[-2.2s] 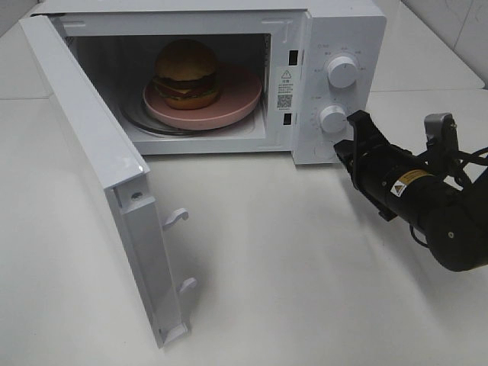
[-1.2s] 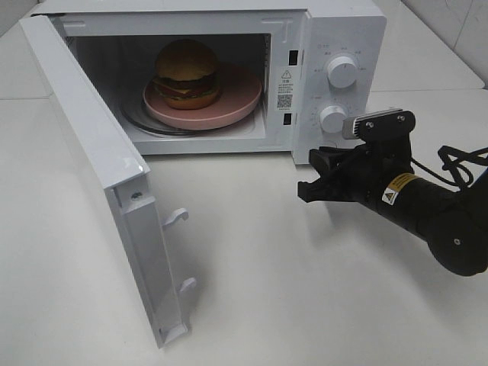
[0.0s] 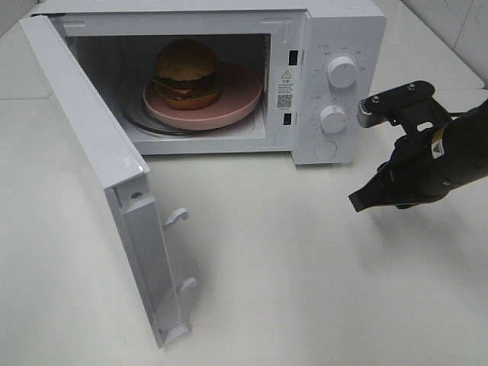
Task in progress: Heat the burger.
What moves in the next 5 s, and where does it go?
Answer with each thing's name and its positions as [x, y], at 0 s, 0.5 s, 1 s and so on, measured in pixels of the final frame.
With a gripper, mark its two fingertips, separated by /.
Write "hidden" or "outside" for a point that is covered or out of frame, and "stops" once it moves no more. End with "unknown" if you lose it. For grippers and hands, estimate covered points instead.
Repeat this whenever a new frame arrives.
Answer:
right gripper: [377, 171]/[383, 165] [341, 202]/[341, 193] [282, 162]/[286, 154] [206, 163]/[209, 149] [190, 153]/[193, 129] [187, 140]/[191, 105] [191, 154]/[193, 106] [183, 144]/[186, 95] [183, 139]/[186, 91] [191, 148]/[194, 101] [197, 155]/[201, 109]

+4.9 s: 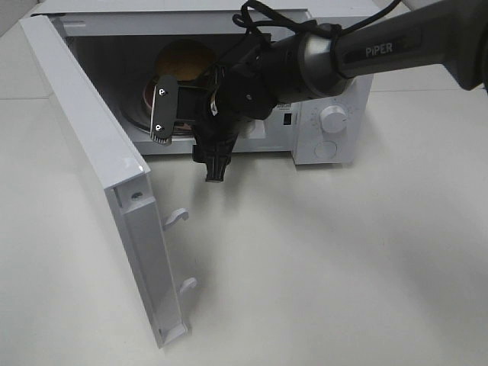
pink plate: [203, 97] [203, 97] [203, 97] [204, 99] [204, 101] [204, 103] [204, 104] [202, 104] [199, 103] [196, 105] [198, 119]
burger: [187, 75] [187, 75] [187, 75] [188, 76] [188, 76] [189, 77] [188, 79] [186, 81] [181, 79] [178, 80] [179, 95]
right gripper: [197, 156]/[201, 109] [197, 155]/[201, 109] [198, 155]/[201, 112] [200, 147]/[202, 117] [203, 133]/[204, 124] [205, 133]/[206, 126] [208, 134]/[209, 127] [214, 134]/[214, 126] [217, 131]/[216, 123] [220, 131]/[220, 123] [228, 143]/[227, 135]

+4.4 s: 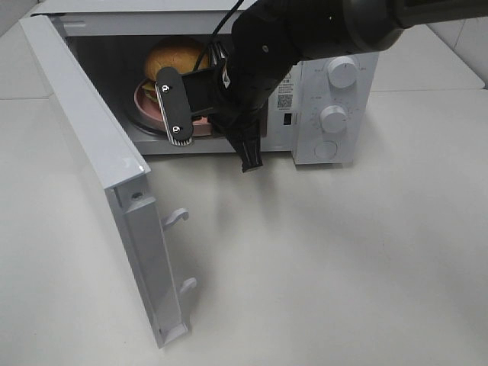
pink plate: [196, 102] [198, 116] [200, 130] [221, 148] [249, 157] [295, 202] [357, 232] [420, 234] [454, 228] [454, 225] [450, 224]
burger: [178, 77] [179, 92] [181, 108] [197, 127] [226, 133] [273, 175] [336, 201] [414, 203] [461, 197] [462, 192] [457, 191]
right gripper: [219, 128]/[218, 120] [227, 140]/[226, 133] [235, 153]/[233, 145] [264, 170]/[262, 162] [298, 178]/[297, 170] [353, 225]/[352, 216] [401, 260]/[400, 251] [426, 270]/[428, 260] [428, 262]/[432, 252] [399, 240]/[411, 217] [391, 235]/[387, 196]

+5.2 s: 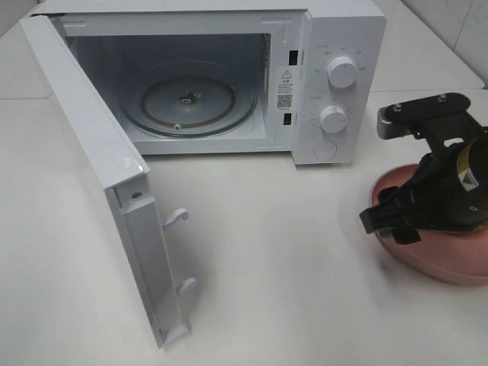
white microwave door: [102, 168] [102, 168] [102, 168] [102, 168] [102, 168] [102, 168] [102, 168] [102, 168] [113, 157] [139, 131] [166, 105]
right gripper: [396, 239]/[380, 195] [449, 214]/[433, 179] [480, 200]/[465, 169] outside outside outside outside outside outside outside outside

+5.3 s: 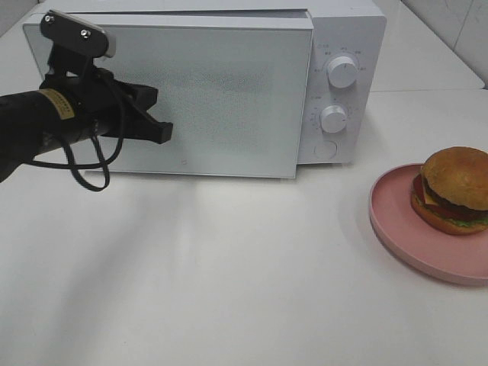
left gripper: [156, 95]/[152, 89] [227, 91]/[223, 86] [281, 78]/[276, 73] outside outside outside outside outside outside outside outside

